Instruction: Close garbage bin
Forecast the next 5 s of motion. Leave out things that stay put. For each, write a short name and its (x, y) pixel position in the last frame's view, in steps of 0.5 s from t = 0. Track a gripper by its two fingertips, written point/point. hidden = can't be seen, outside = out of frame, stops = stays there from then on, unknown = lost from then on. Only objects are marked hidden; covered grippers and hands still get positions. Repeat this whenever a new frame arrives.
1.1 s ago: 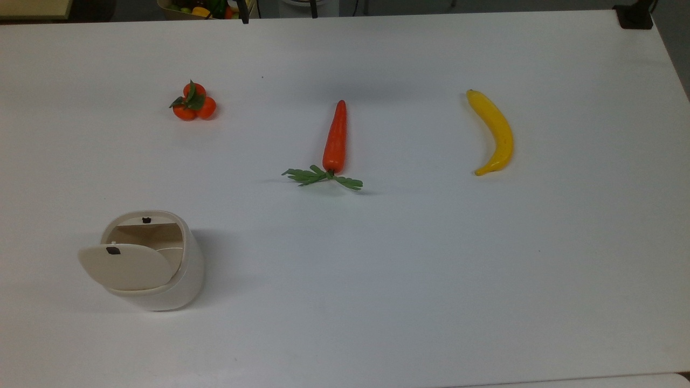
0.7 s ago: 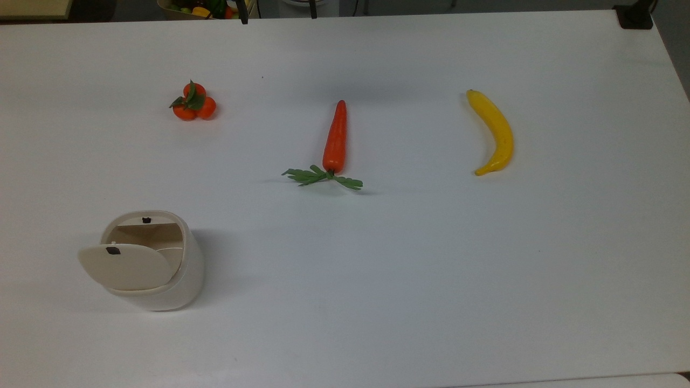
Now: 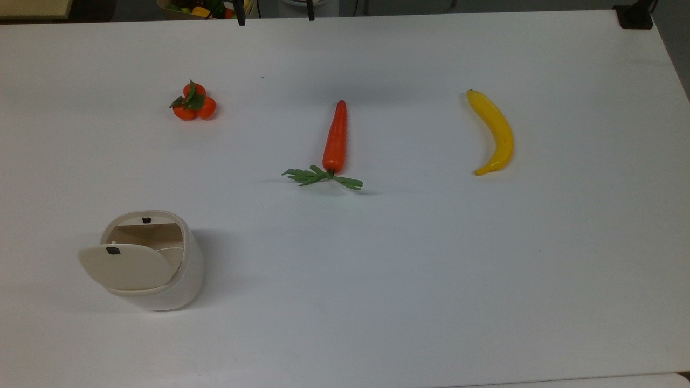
gripper: (245, 23)/(308, 19) (258, 35)/(295, 33) (276, 42)/(277, 42) (280, 54)/(280, 54) (266, 96)/(266, 96) (216, 143)/(216, 143) (148, 193)/(148, 193) (108, 248)/(109, 248) (95, 266)/(96, 266) (90, 264)/(91, 264) (106, 246)/(107, 246)

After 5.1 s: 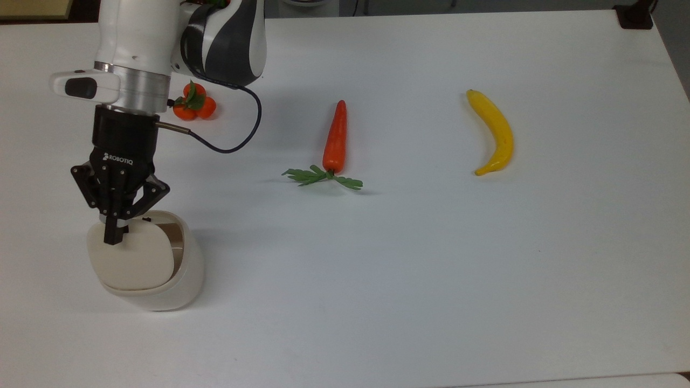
gripper: (112, 243)/(112, 243) (129, 224)/(130, 224) (142, 224)/(142, 224) (142, 224)/(142, 224) (128, 215)/(129, 215) (147, 162)/(148, 162) (176, 77)/(202, 81) (203, 2)/(264, 4) outside (273, 6)/(335, 3) (269, 14)/(330, 11)

